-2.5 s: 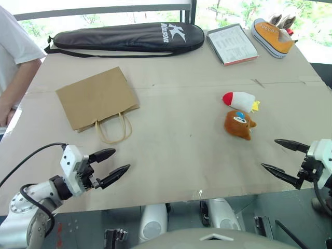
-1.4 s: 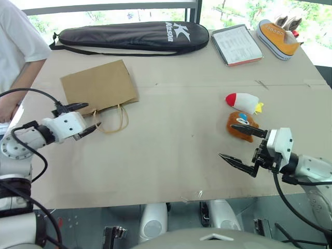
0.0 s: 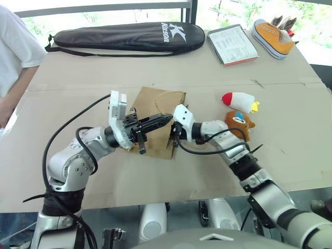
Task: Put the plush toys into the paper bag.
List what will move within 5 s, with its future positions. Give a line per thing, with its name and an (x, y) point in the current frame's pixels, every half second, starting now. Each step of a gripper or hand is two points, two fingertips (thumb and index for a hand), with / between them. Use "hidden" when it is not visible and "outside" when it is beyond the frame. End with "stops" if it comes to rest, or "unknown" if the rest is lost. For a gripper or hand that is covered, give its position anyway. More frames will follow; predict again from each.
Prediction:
brown paper bag: (154, 122) (147, 121) (145, 117) (142, 113) (142, 114) (144, 113) (147, 113) (151, 115) (154, 113) stops
brown bear plush: (239, 125) (239, 125) (239, 125) (239, 125) (237, 123) (240, 113) hidden hidden hidden hidden (163, 114)
left gripper: (172, 115)/(173, 117) (167, 109)/(168, 111) (159, 101)/(160, 103) (155, 98)/(156, 100) (154, 97)/(155, 99) (157, 97)/(158, 99) (161, 96)/(162, 98) (167, 95)/(168, 97) (164, 96)/(165, 98) (162, 96)/(163, 98) (159, 97)/(160, 99)
right gripper: (153, 125)/(151, 133) (156, 120)/(154, 130) (164, 113)/(161, 122) (175, 99)/(167, 112) (232, 110)/(220, 126) (242, 113)/(237, 120) (215, 97)/(213, 105) (174, 101)/(171, 116) (177, 98)/(176, 117) (211, 94)/(210, 104) (234, 93)/(233, 98)
human hand: (6, 125)/(1, 128) (7, 122)/(2, 127) (8, 119)/(4, 126) (9, 118)/(4, 128) outside outside outside outside outside outside (19, 79)/(27, 89)

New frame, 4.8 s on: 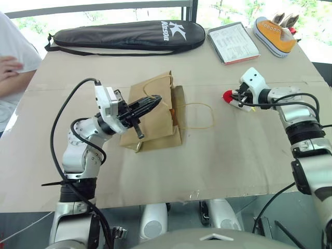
brown paper bag: (154, 113) (156, 112) (151, 115) (145, 119) (144, 120) (143, 119) (140, 115) (139, 109) (139, 104) (142, 104) (148, 103)
brown bear plush: (162, 114) hidden hidden hidden hidden (140, 118) hidden hidden (141, 110) (144, 110) hidden
white and red rocket plush: (240, 100) (210, 103) hidden (168, 129) (167, 129) (166, 127) (162, 120) (161, 112) (164, 105) (167, 108) (169, 105)
left gripper: (160, 96)/(161, 98) (161, 92)/(162, 95) (168, 96)/(169, 98) (164, 105)/(165, 107) (152, 108)/(153, 110) (138, 107)/(139, 110) (132, 99)/(134, 102) (134, 89)/(135, 91) (134, 80)/(135, 82) (123, 85)/(124, 87) (118, 84)/(119, 86)
right gripper: (232, 92)/(231, 96) (201, 95)/(200, 102) (165, 108)/(164, 120) (171, 106)/(170, 124) (192, 112)/(186, 126) (199, 122)/(189, 130) (193, 103)/(189, 107) (196, 95)/(195, 97) (208, 104)/(206, 106) (189, 108)/(187, 110) (187, 89)/(185, 91)
human hand: (17, 58)/(23, 66) (14, 84)/(22, 97) (11, 87)/(19, 101) (10, 87)/(19, 101) (10, 87)/(18, 102) (10, 87)/(18, 102) (11, 87)/(18, 101) (10, 87)/(18, 101) (8, 88)/(16, 102) (9, 87)/(16, 101) (10, 86)/(17, 100)

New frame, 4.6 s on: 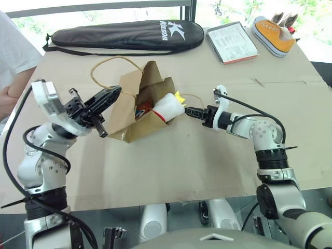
brown paper bag: (143, 104) (149, 103) (167, 78) (182, 90) (188, 92) (187, 92) (185, 88) (189, 86) (192, 86) (185, 100) (182, 108)
brown bear plush: (144, 110) hidden hidden (191, 95) (196, 98) (196, 98) hidden hidden hidden hidden hidden
white and red rocket plush: (167, 108) (169, 104) (173, 76) (180, 82) (185, 86) (185, 86) (178, 81) (184, 75) (188, 74) (187, 88) (188, 98)
left gripper: (120, 87)/(121, 89) (118, 84)/(119, 86) (133, 51)/(134, 53) (153, 58)/(155, 61) (155, 60)/(160, 67) (158, 102)/(169, 117) (160, 98)/(179, 113) (167, 98)/(175, 105) (168, 99)/(170, 101) (151, 100)/(154, 107) (146, 92)/(151, 115)
right gripper: (186, 108)/(184, 110) (187, 84)/(185, 86) (189, 39)/(187, 42) (198, 49)/(194, 53) (222, 71)/(202, 84) (220, 105)/(217, 109) (183, 101)/(182, 105) (184, 100)/(183, 103) (198, 98)/(194, 106) (234, 113)/(223, 139) (258, 113)/(243, 141)

